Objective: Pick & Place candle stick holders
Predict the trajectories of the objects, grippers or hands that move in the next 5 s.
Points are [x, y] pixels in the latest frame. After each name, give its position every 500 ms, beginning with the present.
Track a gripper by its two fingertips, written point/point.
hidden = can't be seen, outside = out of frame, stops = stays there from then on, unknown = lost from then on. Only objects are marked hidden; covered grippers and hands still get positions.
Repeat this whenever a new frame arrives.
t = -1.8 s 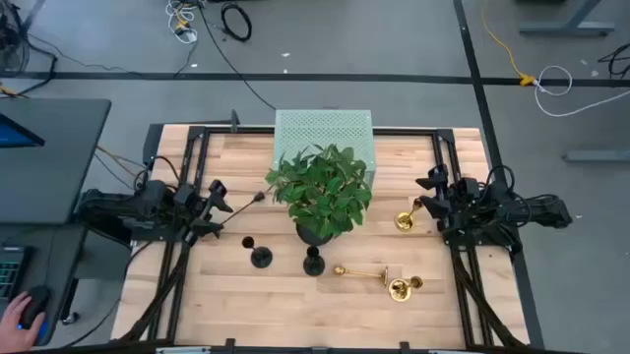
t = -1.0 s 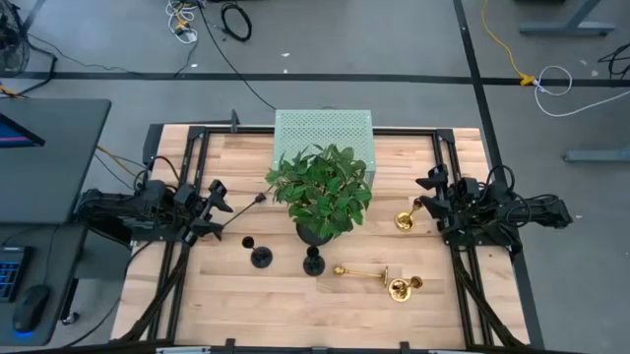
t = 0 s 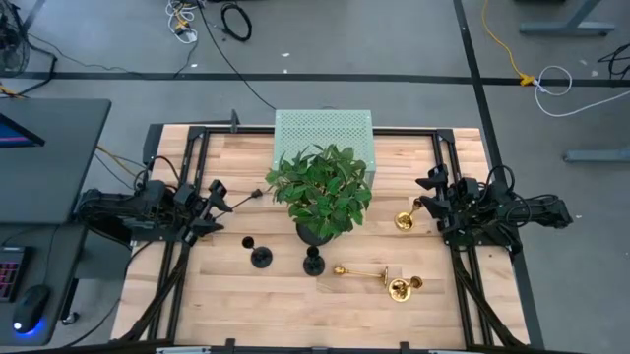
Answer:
robot's right gripper: [418, 196]/[415, 181] [420, 195]/[417, 180] [415, 186]/[416, 171] [413, 190]/[416, 178] [429, 204]/[434, 196] [427, 211]/[432, 204] [417, 219]/[422, 211] [409, 219]/[414, 213] [406, 214]/[412, 208] [405, 211]/[407, 208] [406, 209]/[406, 209]

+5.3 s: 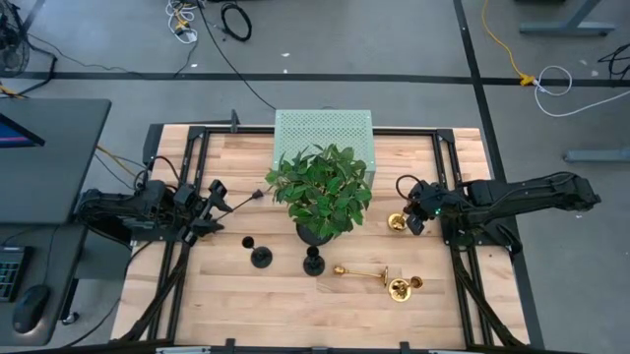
gold candlestick holder: [405, 214] [403, 212] [402, 191] [399, 169] [387, 146] [372, 127] [363, 114] [362, 111] stops
robot's right gripper: [404, 210]/[404, 210] [402, 207]/[402, 207] [406, 187]/[406, 187] [401, 163]/[401, 163] [389, 142]/[389, 142] [374, 121]/[374, 121] [362, 110]/[362, 110] [365, 106]/[365, 106] [363, 104]/[363, 104] [360, 108]/[360, 108] [359, 110]/[362, 108]

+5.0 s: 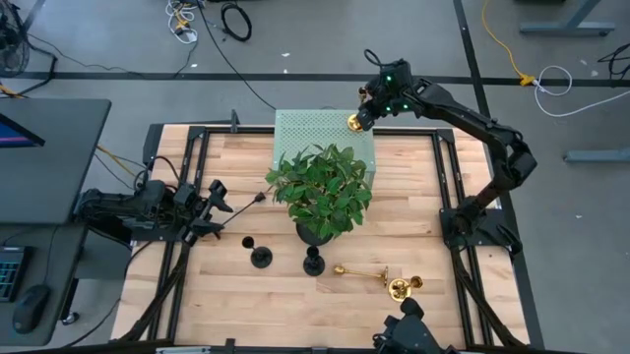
robot's right gripper: [359, 110]/[362, 108] [358, 112]/[363, 108] [367, 116]/[375, 108] [381, 131]/[388, 122] [389, 160]/[395, 150] [394, 191]/[399, 180] [400, 220]/[404, 207] [408, 245]/[410, 231] [420, 264]/[420, 250] [424, 282]/[422, 269] [419, 291]/[416, 278]

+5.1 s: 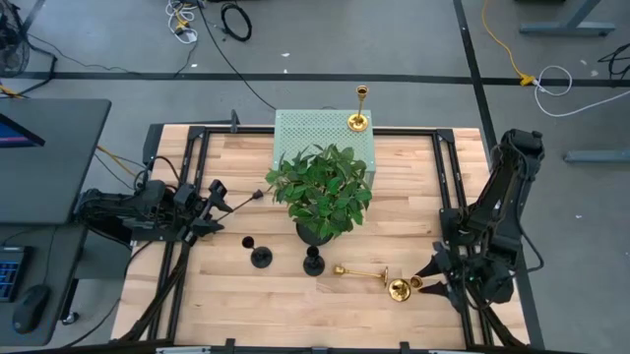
gold candlestick holder: [405, 288] [405, 288] [405, 288] [405, 288] [405, 290] [405, 292] [404, 284] [407, 264] [409, 231] [411, 196] [407, 172]
robot's right gripper: [418, 291]/[415, 278] [412, 297]/[409, 284] [405, 295]/[403, 282] [404, 295]/[402, 282] [404, 293]/[403, 285] [403, 289]/[403, 288] [402, 279]/[402, 279] [404, 260]/[404, 259] [408, 224]/[408, 224] [411, 187]/[411, 187] [406, 165]/[406, 165]

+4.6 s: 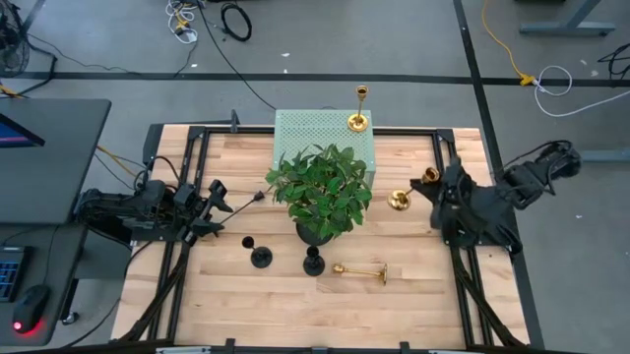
gold candlestick holder: [411, 191] [406, 167] [393, 148] [381, 133] [370, 126] [365, 124] [364, 124] stops
robot's right gripper: [411, 183]/[411, 182] [404, 160]/[404, 160] [392, 142]/[392, 141] [378, 125]/[378, 125] [366, 117]/[366, 117] [361, 116]/[361, 115] [360, 115]/[361, 115] [360, 115]/[361, 115] stops

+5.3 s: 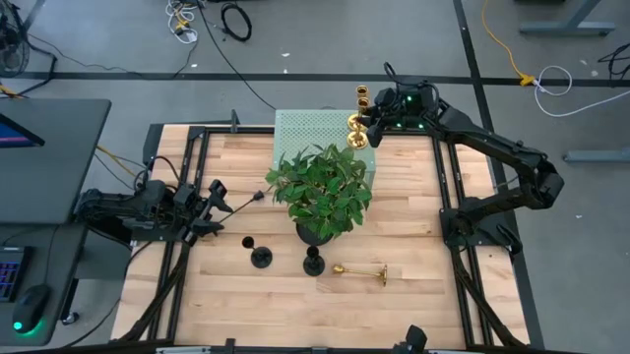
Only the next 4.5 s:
robot's right gripper: [356, 120]/[360, 113] [372, 124]/[377, 116] [384, 155]/[388, 146] [386, 187]/[389, 178] [391, 212]/[395, 202] [387, 227]/[391, 219] [379, 245]/[382, 236] [372, 264]/[374, 254] [367, 275]/[369, 266] [367, 277]/[369, 268]

